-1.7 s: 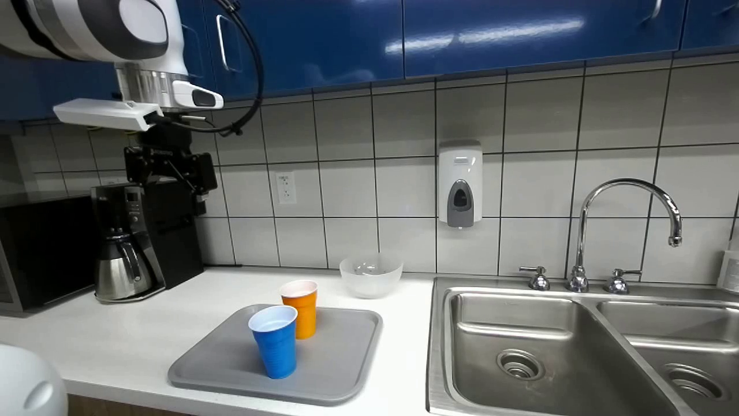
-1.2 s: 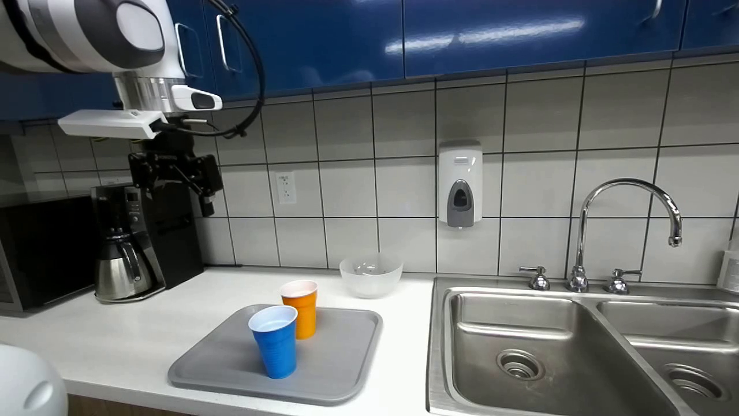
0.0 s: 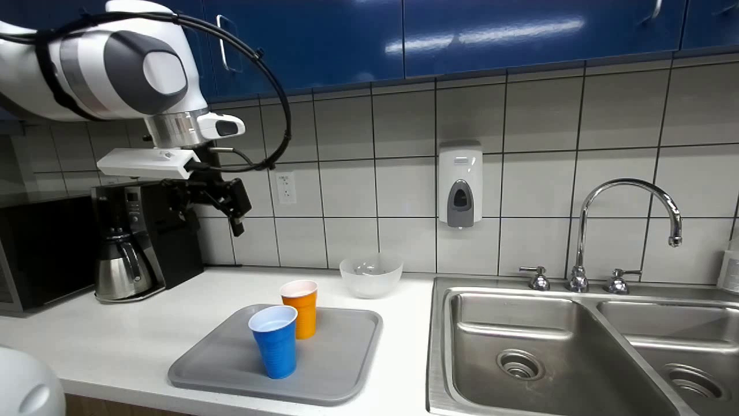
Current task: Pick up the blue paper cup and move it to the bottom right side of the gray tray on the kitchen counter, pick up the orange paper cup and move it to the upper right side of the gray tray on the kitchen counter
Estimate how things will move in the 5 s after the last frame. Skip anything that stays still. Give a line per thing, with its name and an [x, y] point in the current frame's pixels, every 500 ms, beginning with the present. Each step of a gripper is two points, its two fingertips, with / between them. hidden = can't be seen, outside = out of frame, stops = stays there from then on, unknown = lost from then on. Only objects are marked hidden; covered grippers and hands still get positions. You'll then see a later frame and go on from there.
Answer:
gripper: [240, 232]/[198, 231] [253, 249]/[212, 246] [262, 266]/[221, 263] [270, 280]/[230, 278] [271, 298]/[231, 296] [273, 312]/[233, 310] [276, 323]/[236, 321] [275, 332]/[235, 330] [275, 333]/[235, 331] [265, 336]/[247, 335] [258, 333]/[257, 333]

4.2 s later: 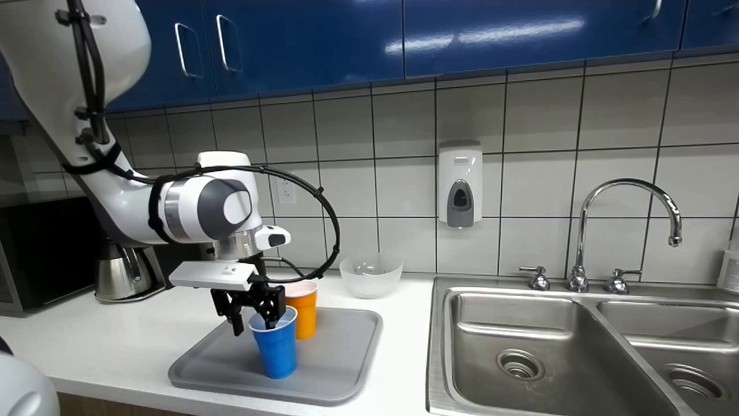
blue cup: [275, 341] [276, 334] [276, 328] [280, 321] [297, 314] [313, 307] [341, 314] [362, 332] [382, 353] [390, 364] [390, 366]
gripper: [272, 334]/[240, 333] [261, 336]/[252, 336] [259, 329]/[258, 329] [263, 312]/[262, 312] [276, 301]/[275, 301] [296, 301]/[295, 301] [323, 309]/[322, 309] [344, 324]/[343, 324] [363, 345]/[361, 345] [375, 356]/[368, 356] [390, 355]/[360, 353]

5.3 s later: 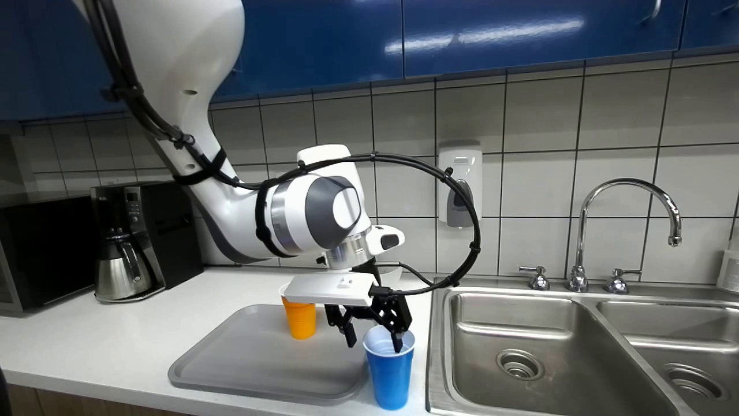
gripper: [397, 349]/[354, 346] [400, 336]/[356, 334] [398, 310]/[355, 310] [388, 294]/[345, 297] [375, 279]/[335, 283] [359, 279]/[322, 282] [344, 279]/[309, 280] [335, 288]/[301, 289] [332, 299]/[303, 298] [324, 302]/[315, 302] [321, 298]/[320, 298]

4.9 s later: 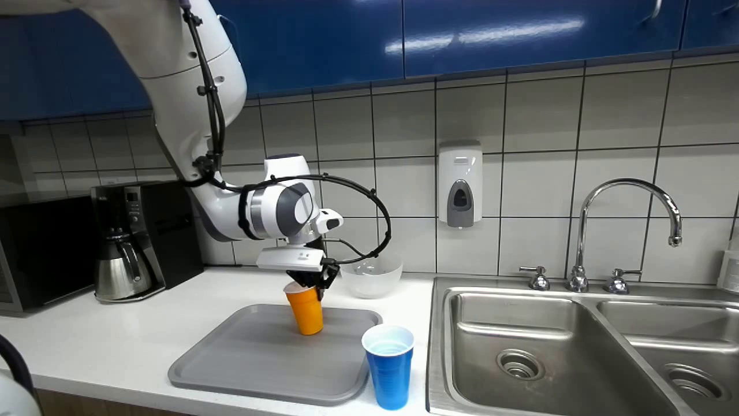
orange cup: [305, 306] [307, 301] [315, 290] [335, 289] [354, 289] [372, 295] [388, 303] [395, 311] [402, 319] stops
gripper: [321, 298]/[320, 298] [322, 293]/[321, 293] [330, 282]/[329, 282] [350, 280]/[349, 280] [369, 281]/[368, 281] [390, 288]/[389, 288] [405, 297]/[403, 297] [415, 307]/[413, 307] [420, 316]/[413, 315] [430, 316]/[404, 309] [437, 308]/[402, 300]

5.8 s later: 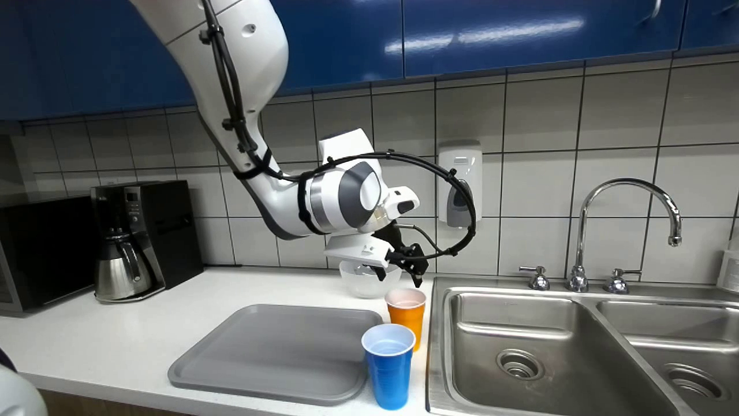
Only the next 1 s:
gripper: [418, 284]/[384, 280] [393, 273]/[358, 271] [374, 265]/[338, 263]

